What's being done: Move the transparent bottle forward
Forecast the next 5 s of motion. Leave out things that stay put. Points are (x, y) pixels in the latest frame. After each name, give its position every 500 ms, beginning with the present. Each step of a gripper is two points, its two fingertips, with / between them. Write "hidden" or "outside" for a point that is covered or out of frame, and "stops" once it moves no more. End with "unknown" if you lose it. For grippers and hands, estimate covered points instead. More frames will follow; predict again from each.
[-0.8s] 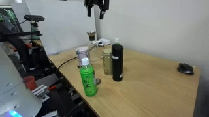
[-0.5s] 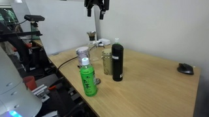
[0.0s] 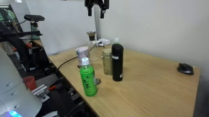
transparent bottle with dark spout: (93, 46) (93, 46) (93, 46) (93, 46) (93, 46) (93, 46) (93, 46) (95, 46) (96, 46) (94, 45) (87, 39)
black robot gripper: (90, 16)/(102, 18) (92, 19)/(102, 19) (90, 23)/(100, 24) (89, 28)/(99, 29) (87, 32)/(97, 33) (90, 33)/(99, 35) (92, 35)/(99, 38) (95, 35)/(98, 37) (95, 34)/(97, 36) (93, 32)/(95, 34) (87, 27)/(89, 29)

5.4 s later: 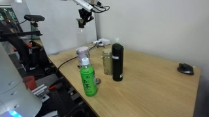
transparent bottle with dark spout: (82, 34) (74, 33) (73, 35) (66, 40) (64, 43) (64, 45) stops
black robot gripper: (82, 22)/(84, 24) (74, 22)/(76, 23) (72, 23)/(75, 25) (66, 28)/(69, 30) (64, 31)/(66, 33) (63, 34)/(66, 36) (62, 34)/(67, 37) (60, 34)/(69, 37) (67, 30)/(76, 33) (77, 24)/(86, 28) (85, 26)/(94, 29)

